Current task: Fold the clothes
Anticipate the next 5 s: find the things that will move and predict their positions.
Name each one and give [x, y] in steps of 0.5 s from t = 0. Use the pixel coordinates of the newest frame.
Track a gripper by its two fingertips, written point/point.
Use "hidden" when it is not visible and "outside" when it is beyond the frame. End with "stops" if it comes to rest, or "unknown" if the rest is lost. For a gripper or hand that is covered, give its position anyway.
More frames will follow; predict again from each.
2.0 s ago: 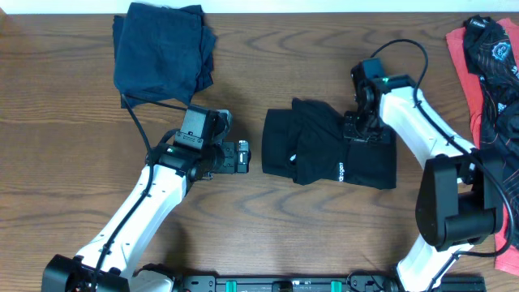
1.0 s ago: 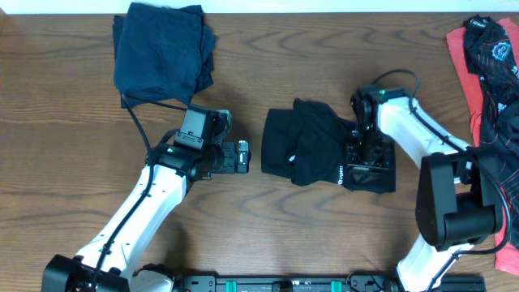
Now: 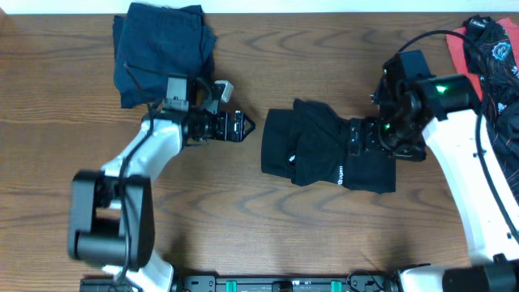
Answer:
black garment with white lettering: [328, 148] [328, 148] [328, 148] [329, 148] [334, 148] [334, 146] [306, 138] [273, 131] [271, 134] [281, 141] [288, 145]
robot's left gripper: [233, 116]/[259, 122] [244, 120]/[266, 123] [259, 129]/[278, 132] [286, 146]/[305, 153] [297, 140]/[318, 149] [306, 146]/[307, 146] [270, 130]/[271, 130] [236, 133]/[237, 133] [241, 123]/[242, 124] [281, 139]/[282, 140] [290, 144]/[291, 145]
robot's right gripper: [349, 149]/[392, 154] [354, 154]/[398, 160] [354, 155]/[398, 160] [354, 156]/[399, 161] [354, 157]/[399, 163] [354, 158]/[399, 163] [354, 157]/[398, 162] [352, 151]/[397, 156] [350, 145]/[394, 150] [342, 158]/[381, 164] [344, 147]/[381, 154]

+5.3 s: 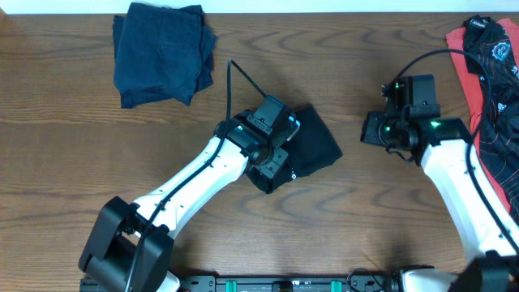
black garment with white lettering: [292, 148] [294, 149] [299, 151] [304, 152] [308, 151] [309, 151] [307, 149] [305, 147] stops
robot's left gripper: [280, 154]/[280, 154] [278, 153]/[279, 154] [286, 151]/[287, 152] [307, 147]/[310, 150] [318, 146]/[321, 148] [323, 142]/[333, 151] [321, 128]/[345, 148] [316, 111]/[341, 131] [231, 91]/[268, 104] [172, 126]/[212, 121] [172, 132]/[211, 126]
robot's right gripper: [369, 128]/[369, 128] [347, 115]/[347, 115] [327, 124]/[327, 124] [326, 128]/[326, 128] [325, 129]/[325, 129] [325, 129]/[325, 129] [327, 128]/[327, 128] [335, 117]/[351, 125] [349, 121]/[367, 129] [314, 137]/[339, 134] [286, 166]/[309, 157]

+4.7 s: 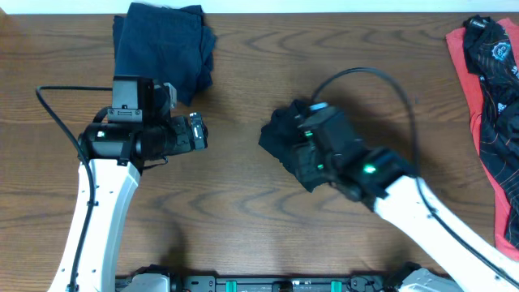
black garment with white lettering: [303, 144] [303, 144] [303, 144] [304, 144] [304, 143] [306, 142] [309, 141] [311, 141] [315, 142] stops
robot's left gripper: [172, 130]/[211, 124] [172, 132]/[211, 126] [172, 132]/[211, 126] [172, 132]/[211, 127] [171, 135]/[211, 129] [172, 135]/[211, 129] [172, 136]/[211, 130] [172, 136]/[211, 130] [172, 137]/[211, 131] [173, 140]/[212, 133] [178, 139]/[216, 132]
robot's right gripper: [293, 155]/[316, 148] [283, 166]/[306, 156] [288, 165]/[310, 156] [303, 156]/[307, 154] [329, 144]/[329, 144] [349, 137]/[357, 138] [344, 126]/[367, 129] [326, 145]/[326, 145] [346, 152]/[346, 152] [355, 126]/[357, 126] [316, 97]/[316, 97]

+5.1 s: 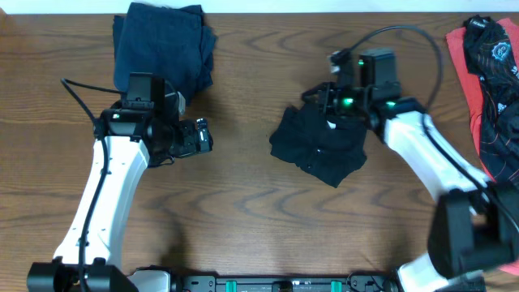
black garment with white lettering: [319, 144] [318, 146] [318, 145] [317, 145] [320, 142] [325, 138] [328, 136] stops
robot's left gripper: [179, 141]/[217, 134] [180, 142]/[217, 135] [180, 142]/[217, 135] [180, 142]/[217, 135] [180, 144]/[217, 137] [180, 144]/[217, 137] [219, 142]/[250, 144] [272, 163]/[303, 159] [295, 168]/[321, 147] [307, 168]/[328, 144] [318, 158]/[337, 135]
robot's right gripper: [302, 95]/[302, 95] [284, 117]/[284, 117] [312, 82]/[312, 83] [320, 132]/[320, 132] [329, 155]/[331, 157] [340, 141]/[345, 146] [350, 99]/[371, 107] [363, 105]/[390, 117] [363, 110]/[391, 123] [365, 114]/[394, 129] [365, 116]/[394, 131]

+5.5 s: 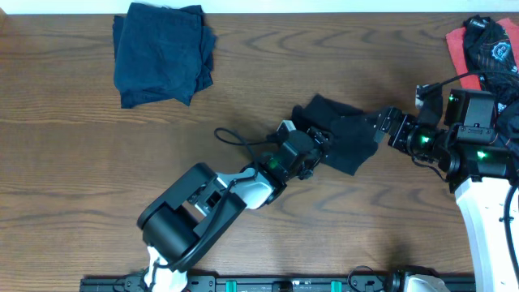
black garment with white lettering: [332, 134] [310, 109] [288, 84] [262, 57] [235, 37] [209, 28] [193, 20] [179, 27] [162, 37] [158, 42] [158, 43]
robot's left gripper: [324, 153]/[338, 134] [331, 139]/[332, 138] [271, 91]/[273, 91] [237, 58]/[239, 58] [219, 31]/[221, 31] [194, 21]/[197, 21] [182, 14]/[184, 14] [169, 24]/[171, 23] [155, 39]/[157, 38] [145, 55]/[163, 42] [129, 50]/[158, 37]
robot's right gripper: [364, 118]/[394, 133] [363, 126]/[393, 142] [363, 137]/[393, 153] [365, 141]/[397, 157] [367, 145]/[399, 162] [368, 148]/[401, 165] [369, 151]/[403, 169] [369, 153]/[403, 171] stops

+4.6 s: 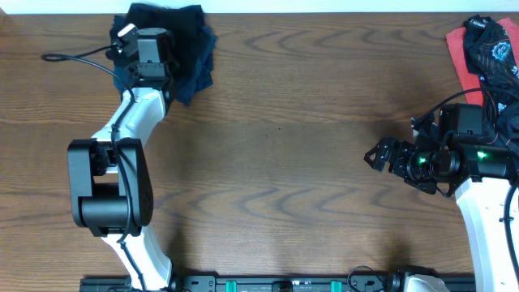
robot's left gripper: [139, 55]/[160, 40] [124, 44]/[154, 31] [121, 14]/[122, 14] [102, 53]/[103, 53] outside [168, 41]/[170, 41] [145, 2]/[163, 0] [156, 6]/[173, 5] [172, 29]/[197, 27] [137, 5]/[183, 2] [98, 113]/[158, 111]
robot's right gripper: [369, 156]/[403, 173] [368, 156]/[403, 172] [370, 155]/[405, 171] [370, 157]/[405, 172] [369, 160]/[405, 175] [369, 161]/[405, 175] [370, 165]/[406, 180] [370, 165]/[406, 180] [370, 164]/[406, 178] [370, 164]/[406, 179] [365, 151]/[395, 162]

